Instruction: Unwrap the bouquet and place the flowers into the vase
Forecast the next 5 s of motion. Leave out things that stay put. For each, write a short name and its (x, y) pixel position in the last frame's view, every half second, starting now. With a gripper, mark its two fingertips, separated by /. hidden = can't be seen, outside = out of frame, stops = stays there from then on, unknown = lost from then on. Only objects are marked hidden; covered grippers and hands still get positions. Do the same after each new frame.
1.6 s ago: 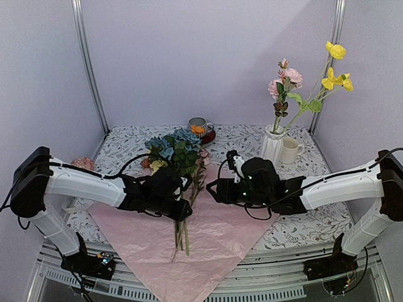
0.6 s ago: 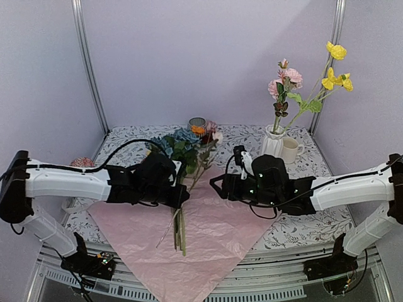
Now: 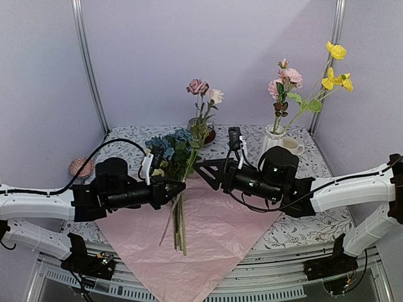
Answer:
mauve and white rose stem: (199, 128) (198, 120) (197, 112) (196, 104) (275, 60) (312, 35) (302, 56) (294, 90) (293, 94) stops
robot's left gripper: (184, 185)/(184, 185) (176, 182)/(176, 183) (176, 183)/(176, 184) (172, 177)/(176, 190) (166, 174)/(172, 187) (169, 176)/(175, 188) (168, 176)/(176, 188) (166, 175)/(174, 186) (164, 177)/(173, 188) (162, 189)/(177, 191) (165, 198)/(173, 198)
robot's right gripper: (194, 166)/(202, 164) (183, 170)/(190, 165) (174, 159)/(179, 156) (188, 152)/(188, 152) (286, 72)/(287, 72) (303, 59)/(303, 59) (295, 62)/(295, 62) (279, 104)/(295, 106) (277, 123)/(296, 131) (253, 169)/(270, 172) (223, 184)/(238, 181)

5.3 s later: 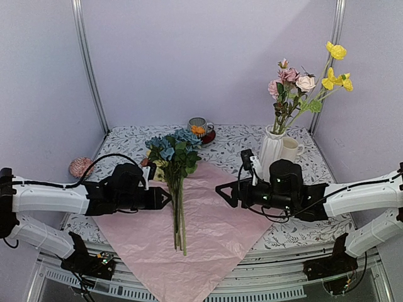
pale yellow rose spray: (162, 174) (162, 174) (162, 173) (159, 173) (159, 173) (161, 172) (159, 171) (143, 167) (117, 149) (128, 112) (149, 87)
blue flower bunch: (175, 156) (175, 156) (175, 155) (177, 155) (178, 155) (178, 155) (179, 155) (195, 159) (201, 161) stops
robot's left gripper: (163, 197)/(171, 197) (166, 204)/(173, 203) (171, 204)/(175, 204) (162, 194)/(165, 193) (155, 201)/(163, 200) (162, 205)/(171, 204) (168, 204)/(169, 204) (149, 194)/(150, 194) (128, 180)/(128, 180) (132, 169)/(132, 169) (141, 176)/(141, 177)
robot's right gripper: (216, 189)/(230, 185) (207, 201)/(220, 197) (206, 202)/(218, 197) (205, 203)/(218, 198) (202, 204)/(214, 199) (202, 204)/(214, 199) (201, 204)/(214, 199) (200, 204)/(213, 199) (200, 203)/(213, 199) (196, 201)/(207, 195) (152, 174)/(163, 162)

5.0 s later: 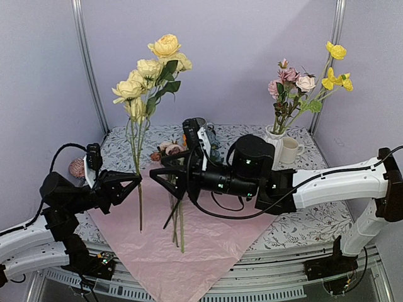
pale yellow rose spray: (150, 87) (192, 69) (234, 51) (276, 33) (349, 48) (363, 61) (362, 65) (361, 69) (351, 74) (337, 81) (324, 94)
robot's left gripper: (140, 177)/(140, 177) (140, 180)/(140, 180) (144, 170)/(140, 192) (139, 167)/(137, 188) (143, 169)/(142, 189) stops
robot's right gripper: (150, 173)/(161, 161) (131, 165)/(140, 155) (139, 161)/(140, 160) (240, 88)/(242, 88) (303, 84)/(305, 84) (314, 86)/(315, 86) (303, 98)/(305, 98) (306, 93)/(307, 93) (301, 94)/(302, 94) (291, 105)/(292, 105) (279, 120)/(281, 120)

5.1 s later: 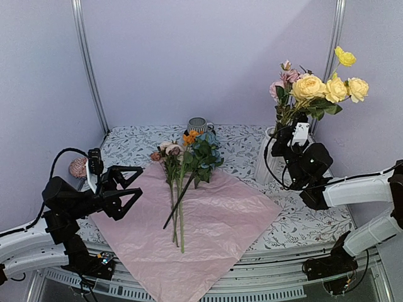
mauve and white rose stem: (297, 95) (295, 94) (296, 94) (296, 94) (296, 94) (296, 93) (292, 90) (285, 87) (279, 85) (281, 83) (283, 82)
pale yellow rose spray: (320, 98) (318, 106) (318, 107) (319, 107) (319, 107) (318, 105) (313, 101) (304, 97) (294, 93) (282, 95) (269, 97)
white ribbed vase: (269, 155) (268, 155) (268, 155) (268, 155) (268, 155) (268, 154) (266, 152) (263, 150) (260, 148) (259, 143) (257, 139)
pink peony stem: (284, 91) (278, 89) (279, 89) (279, 89) (279, 89) (280, 88) (276, 87) (269, 85) (263, 84) (264, 81) (265, 78)
bright yellow poppy stem: (330, 86) (326, 81) (325, 81) (325, 80) (324, 80) (325, 80) (320, 76) (311, 71) (303, 67) (305, 68) (308, 69)
robot's right gripper: (279, 124)/(281, 124) (273, 130)/(282, 131) (261, 145)/(282, 145) (259, 172)/(282, 169) (263, 161)/(283, 159) (260, 155)/(277, 152) (260, 153)/(276, 150) (259, 154)/(275, 149) (255, 150)/(271, 144) (254, 147)/(269, 142) (253, 140)/(267, 136)

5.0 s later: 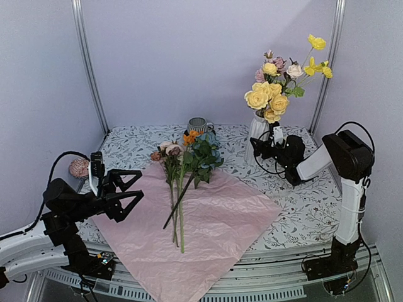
mauve and white rose stem: (283, 82) (277, 78) stops
pale yellow rose spray: (268, 98) (261, 92) stops
blue flower bunch: (201, 161) (201, 161) (201, 161) (201, 161) (201, 161) (201, 161) (201, 161) (199, 160) (179, 160) (153, 160) (134, 168)
bright yellow poppy stem: (308, 69) (301, 65) (299, 64) stops
robot's left gripper: (141, 173)/(143, 193) (143, 174)/(146, 193) (143, 173)/(146, 192) (144, 173)/(148, 190) (156, 177)/(168, 182) (179, 183)/(188, 186) (183, 186)/(192, 188) (184, 188)/(184, 188) (170, 166)/(170, 166) (140, 189)/(141, 189) (132, 188)/(151, 184)
robot's right gripper: (252, 138)/(266, 134) (248, 135)/(262, 131) (247, 131)/(264, 126) (255, 141)/(272, 136) (259, 148)/(274, 149) (262, 161)/(278, 162) (265, 165)/(281, 165) (266, 163)/(282, 162) stops

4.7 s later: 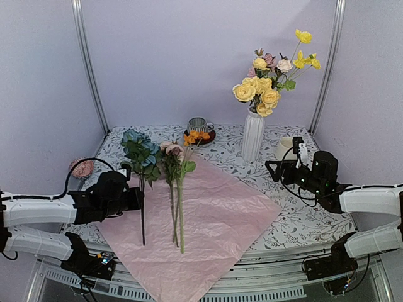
blue flower bunch: (141, 160) (128, 175) (120, 184) stops
robot's left gripper: (142, 194)/(142, 194) (132, 177)/(147, 174) (170, 189)/(177, 189) (178, 183)/(186, 182) (180, 178)/(188, 179) (179, 178)/(187, 179) (177, 176)/(185, 177) (180, 179)/(185, 179) (181, 181)/(187, 181) (180, 166)/(183, 166) (176, 174)/(186, 175)

